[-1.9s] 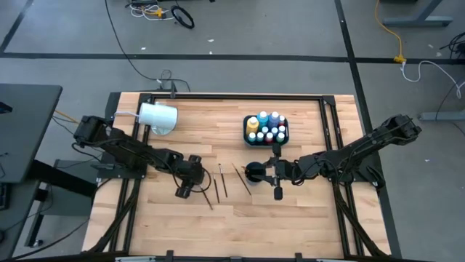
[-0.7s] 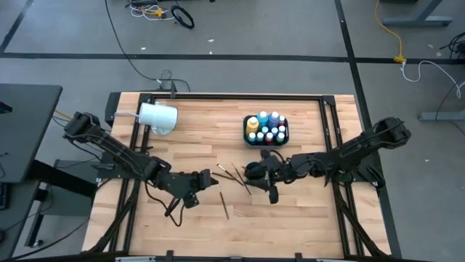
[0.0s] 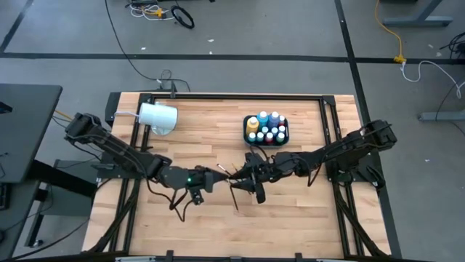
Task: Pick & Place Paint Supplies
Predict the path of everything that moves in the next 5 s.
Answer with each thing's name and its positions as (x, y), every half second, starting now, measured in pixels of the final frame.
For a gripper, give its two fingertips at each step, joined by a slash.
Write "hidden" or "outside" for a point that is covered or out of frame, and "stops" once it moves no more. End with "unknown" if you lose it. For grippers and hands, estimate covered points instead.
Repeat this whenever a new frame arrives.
grey-handled paintbrush: (233, 194) (235, 189) (241, 181) (248, 172) stops
robot's left gripper: (228, 176)/(228, 176) (231, 171)/(231, 171) (231, 175)/(231, 175) (231, 171)/(231, 172) (231, 166)/(230, 168) (229, 167)/(229, 169) (229, 168)/(228, 171) (230, 164)/(230, 166) (225, 158)/(225, 160) (206, 164)/(205, 170) (205, 167)/(205, 175)
robot's right gripper: (231, 185)/(229, 178) (230, 182)/(229, 175) (230, 181)/(230, 180) (241, 166)/(241, 165) (248, 161)/(249, 160) (248, 169)/(248, 167) (247, 169)/(248, 164) (245, 172)/(246, 163) (239, 176)/(239, 166) stops

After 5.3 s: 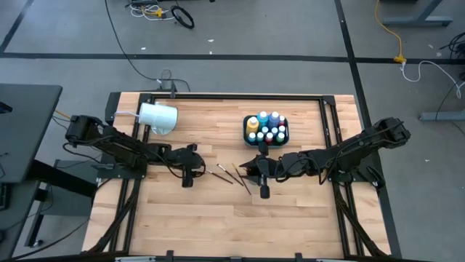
short dark paintbrush: (221, 177) (221, 177) (221, 176) (221, 175) (226, 182) (231, 186) (238, 187) (243, 187) (244, 184) (247, 172) (251, 170)
paintbrush with silver ferrule: (230, 175) (230, 175) (232, 174) (239, 165) (243, 151) stops
robot's left gripper: (206, 166)/(205, 173) (207, 164)/(206, 172) (207, 168)/(207, 174) (205, 172)/(205, 172) (214, 177)/(214, 177) (219, 174)/(219, 174) (225, 177)/(225, 176) (232, 174)/(232, 174) (232, 179)/(232, 179) (234, 169)/(234, 171) (225, 144)/(227, 149)
robot's right gripper: (239, 176)/(239, 166) (239, 176)/(239, 166) (239, 176)/(239, 166) (240, 176)/(240, 167) (240, 176)/(240, 167) (235, 185)/(234, 178) (234, 183)/(232, 176) (234, 183)/(233, 177) (236, 185)/(235, 183) (239, 175)/(238, 174) (244, 164)/(244, 163)

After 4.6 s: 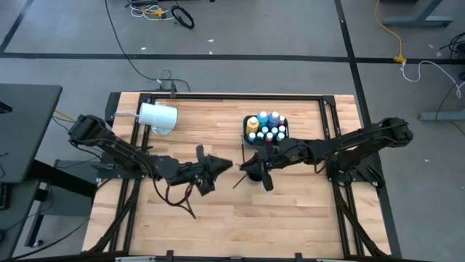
robot's left gripper: (233, 162)/(233, 165) (225, 144)/(227, 149) (225, 143)/(228, 148) (226, 141)/(228, 146) (230, 155)/(231, 160) (240, 171)/(242, 180) (236, 177)/(239, 184) (232, 176)/(233, 178) (232, 174)/(233, 177) (232, 175)/(232, 176) (230, 180)/(230, 180)
robot's right gripper: (240, 170)/(240, 170) (247, 164)/(247, 164) (253, 165)/(253, 163) (253, 165)/(253, 161) (253, 166)/(253, 162) (252, 165)/(254, 156) (252, 165)/(254, 155) (252, 165)/(254, 156) (252, 165)/(254, 155) (252, 160)/(253, 150) (252, 161)/(253, 151)

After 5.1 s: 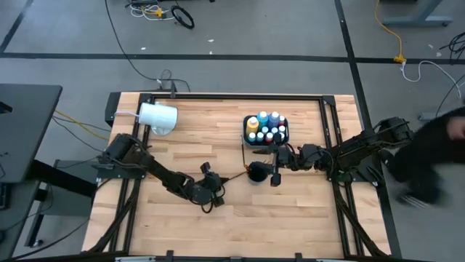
long brown paintbrush: (236, 176) (237, 171) (239, 170) (240, 170) (234, 175) (216, 175) (213, 177) (218, 178) stops
robot's left gripper: (229, 180)/(229, 180) (234, 172)/(235, 175) (237, 168)/(240, 173) (237, 172)/(237, 172) (233, 175)/(233, 176) (218, 175)/(218, 176) (213, 176)/(213, 176) (216, 179)/(216, 180) (216, 179)/(216, 179) (217, 177)/(217, 177) (225, 183)/(225, 188)
robot's right gripper: (252, 162)/(253, 152) (252, 166)/(252, 156) (252, 166)/(252, 156) (252, 166)/(252, 156) (252, 166)/(252, 156) (253, 170)/(252, 159) (244, 172)/(243, 161) (235, 177)/(232, 167) (235, 175)/(233, 170) (234, 173)/(234, 172) (237, 187)/(236, 183)

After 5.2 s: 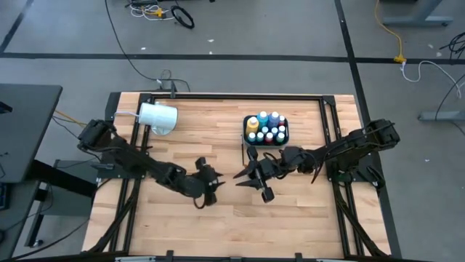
robot's left gripper: (223, 177)/(225, 184) (213, 170)/(217, 175) (214, 170)/(216, 173) (213, 170)/(216, 173) (209, 179)/(212, 181) (210, 179)/(210, 180) (211, 181)/(211, 181) (207, 181)/(211, 185) (208, 183)/(208, 183) (211, 183)/(211, 183) (201, 188)/(203, 192)
robot's right gripper: (236, 185)/(234, 179) (236, 186)/(234, 179) (236, 186)/(234, 179) (236, 186)/(234, 179) (235, 178)/(233, 170) (235, 176)/(233, 169) (236, 180)/(233, 173) (237, 183)/(234, 176) stops

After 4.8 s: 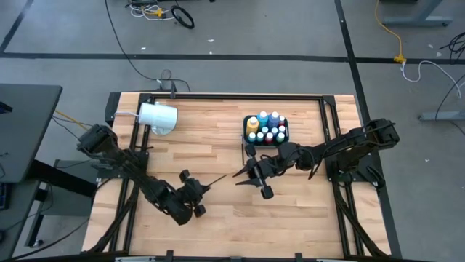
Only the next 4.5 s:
long brown paintbrush: (214, 182) (216, 182) (217, 182) (218, 182) (231, 192) (243, 196) (251, 199) (251, 202) (254, 196) (254, 192)
robot's left gripper: (210, 188)/(210, 189) (196, 193)/(199, 199) (193, 190)/(195, 195) (197, 193)/(197, 194) (208, 198)/(208, 198) (218, 192)/(218, 193) (227, 190)/(227, 190) (228, 191)/(228, 191) (231, 185)/(231, 185) (232, 183)/(232, 183)
robot's right gripper: (236, 184)/(233, 177) (235, 185)/(233, 178) (235, 185)/(232, 178) (235, 185)/(232, 178) (236, 187)/(233, 180) (241, 196)/(238, 191) (241, 191)/(241, 185) (242, 192)/(241, 187) stops

